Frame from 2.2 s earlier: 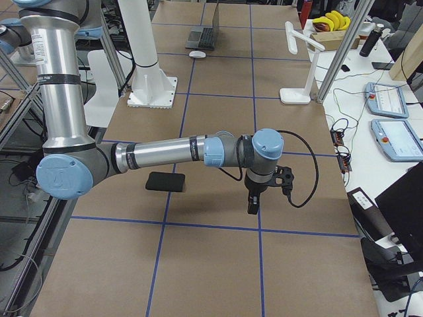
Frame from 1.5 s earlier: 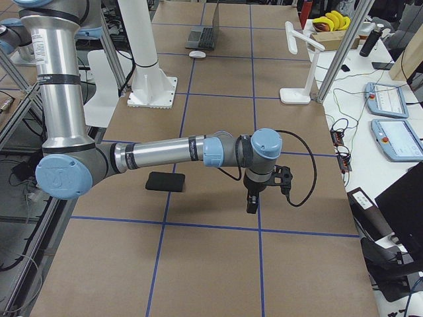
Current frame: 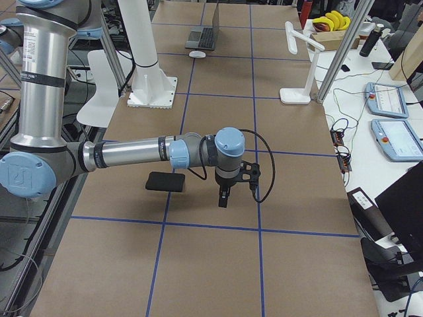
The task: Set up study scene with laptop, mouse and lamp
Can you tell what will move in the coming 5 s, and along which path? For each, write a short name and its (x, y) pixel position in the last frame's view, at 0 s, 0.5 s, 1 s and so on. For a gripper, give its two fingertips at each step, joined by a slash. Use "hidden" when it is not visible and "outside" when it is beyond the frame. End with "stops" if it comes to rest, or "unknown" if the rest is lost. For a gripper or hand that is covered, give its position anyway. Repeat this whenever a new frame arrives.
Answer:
grey laptop: (206, 35) (206, 35) (206, 35) (206, 35) (206, 35) (205, 35) (205, 36) (213, 37) (222, 37) (230, 39) (236, 52)
robot's left gripper: (217, 1)/(229, 3) (213, 8)/(225, 11) (210, 10)/(222, 13) (211, 15)/(223, 16) (212, 17)/(224, 19) (214, 20)/(221, 21) (217, 20)/(217, 21) (219, 21)/(220, 21) (232, 15)/(233, 15) (243, 12)/(244, 12) (249, 22)/(250, 22)
robot's right gripper: (227, 183)/(223, 205) (225, 180)/(222, 202) (221, 179)/(218, 201) (219, 179)/(216, 201) (218, 179)/(215, 201) (218, 179)/(215, 200) (217, 179)/(215, 200) (215, 179)/(212, 200) (213, 179)/(210, 201) stops

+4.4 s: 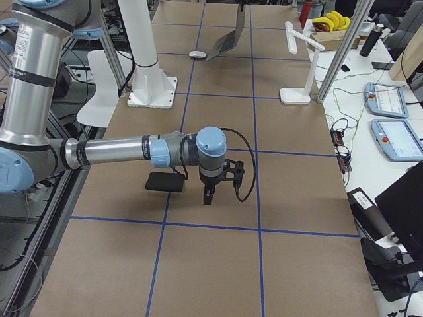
grey laptop: (229, 38) (235, 51) (241, 64) (245, 73) (247, 78) (250, 82) (254, 83) (258, 84) stops
robot's left gripper: (241, 12)/(242, 12) (249, 20)/(250, 20) (255, 35)/(256, 35) (260, 47)/(261, 47) (262, 58)/(263, 58) (263, 65)/(264, 65) (267, 68)/(268, 68) (271, 69)/(272, 69) (267, 61)/(278, 58) (249, 42)/(263, 41) (236, 27)/(247, 30)
robot's right gripper: (213, 180)/(209, 202) (212, 182)/(208, 203) (211, 182)/(206, 204) (209, 183)/(204, 205) (207, 184)/(202, 206) (206, 185)/(201, 206) (205, 185)/(199, 207) (204, 185)/(199, 207) (204, 185)/(199, 206) (206, 184)/(200, 206) (213, 184)/(208, 205)

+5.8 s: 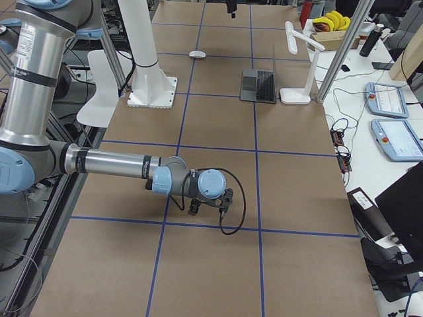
black mouse pad: (165, 182) (165, 182) (165, 182) (165, 182) (165, 182) (165, 182) (165, 182) (165, 181) (165, 181) (165, 180) (180, 172)
robot's left gripper: (230, 14)/(234, 19) (229, 11)/(231, 15) (228, 10)/(229, 15) stops
robot's right gripper: (200, 187)/(192, 208) (182, 189)/(176, 210) (175, 181)/(171, 201) (170, 180)/(166, 199) (168, 182)/(164, 200) (172, 176)/(168, 193) (171, 175)/(167, 192) (168, 175)/(164, 192) (166, 177)/(162, 193) (164, 181)/(162, 189) (164, 181)/(164, 182)

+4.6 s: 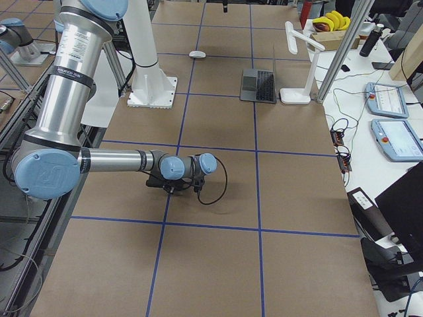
black mouse pad: (165, 180) (182, 171) (199, 161) (217, 151) (239, 136) (240, 121) (241, 106) (243, 106) (244, 114) stops
robot's left gripper: (226, 9)/(226, 13) (226, 9)/(226, 13) (227, 7)/(226, 12) (234, 5)/(233, 11) outside/(244, 6) outside outside outside outside outside outside
robot's right gripper: (164, 182)/(162, 188) (165, 180)/(165, 180) (183, 165)/(183, 165) (212, 149)/(212, 149) (236, 130)/(236, 130) (241, 111)/(241, 111) (237, 99)/(237, 99) (237, 93)/(237, 93) (242, 92)/(242, 96) (244, 96)/(244, 107) (241, 119)/(241, 131)

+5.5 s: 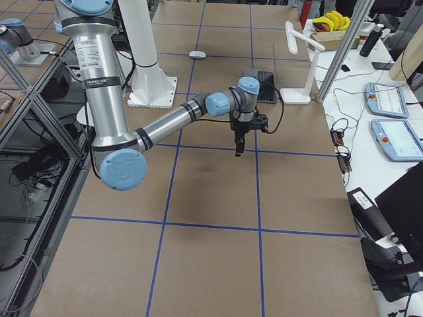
white computer mouse: (197, 54) (197, 54) (197, 54) (197, 54) (197, 54) (197, 54) (197, 54) (200, 54) (209, 55) (218, 56) (229, 64)
robot's left gripper: outside/(239, 4) (223, 22)/(225, 27) (208, 40)/(208, 47) (199, 46)/(199, 54) (197, 48)/(195, 57) (197, 51)/(196, 59) (197, 54)/(196, 59) (198, 53)/(197, 58) (207, 51)/(205, 56) (218, 56)/(217, 61) (229, 65)/(229, 70)
robot's right gripper: (236, 144)/(238, 157) (229, 161)/(232, 176) (225, 168)/(229, 183) (225, 169)/(229, 185) (225, 169)/(229, 185) (225, 169)/(230, 184) (226, 168)/(230, 184) (227, 168)/(231, 183) stops

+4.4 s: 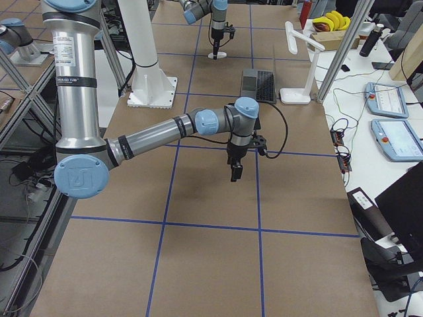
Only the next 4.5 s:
white computer mouse: (217, 55) (228, 63) (236, 76) (244, 89) (242, 98) (235, 104) stops
robot's left gripper: (217, 55)/(215, 60) (227, 63)/(227, 68) (241, 77)/(242, 83) (246, 90)/(248, 96) (239, 100)/(241, 107) (234, 104)/(235, 110) (235, 101)/(237, 110) (237, 75)/(237, 84) (233, 44)/(233, 52) (241, 22)/(240, 30)
robot's right gripper: (230, 166)/(233, 182) (229, 166)/(231, 182) (228, 166)/(230, 182) (227, 164)/(229, 181) (227, 163)/(230, 180) (227, 163)/(230, 180) (228, 163)/(230, 180) (230, 162)/(233, 179) (236, 163)/(237, 180) (238, 168)/(239, 185)

